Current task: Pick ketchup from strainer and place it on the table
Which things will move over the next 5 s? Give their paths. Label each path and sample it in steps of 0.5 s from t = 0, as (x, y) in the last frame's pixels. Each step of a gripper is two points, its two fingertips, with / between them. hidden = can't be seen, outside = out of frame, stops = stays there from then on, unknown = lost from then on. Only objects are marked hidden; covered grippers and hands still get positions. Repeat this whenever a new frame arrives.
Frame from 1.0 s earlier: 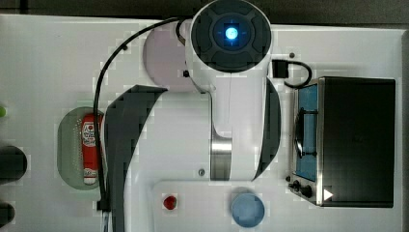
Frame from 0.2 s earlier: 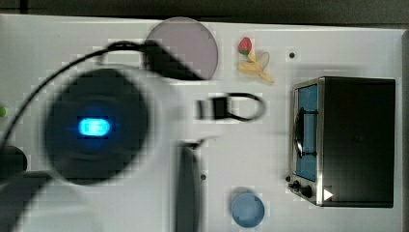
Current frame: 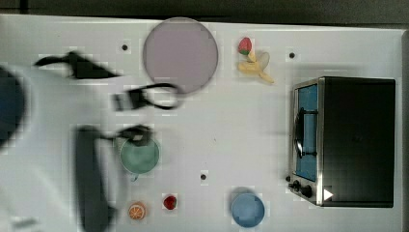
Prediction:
red ketchup bottle: hidden (93, 146) (93, 146) (93, 146) (93, 146) (93, 145) (68, 139) (52, 119) (121, 81) (211, 77) hidden
gripper: (137, 130)/(97, 110) (70, 156)/(32, 152) (67, 155)/(32, 155) (95, 155)/(65, 154) (103, 154)/(77, 153) (100, 149)/(81, 148) (78, 150)/(56, 145) (59, 130)/(33, 121) (124, 97)/(102, 86) (221, 85)/(201, 74) (244, 97)/(225, 87)

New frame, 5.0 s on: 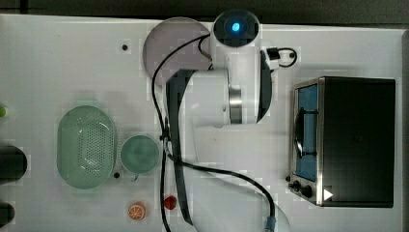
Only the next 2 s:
gripper: (245, 96)/(225, 85) (227, 113)/(209, 104) (217, 141)/(200, 134) (224, 126)/(200, 115) (245, 86)/(214, 68)

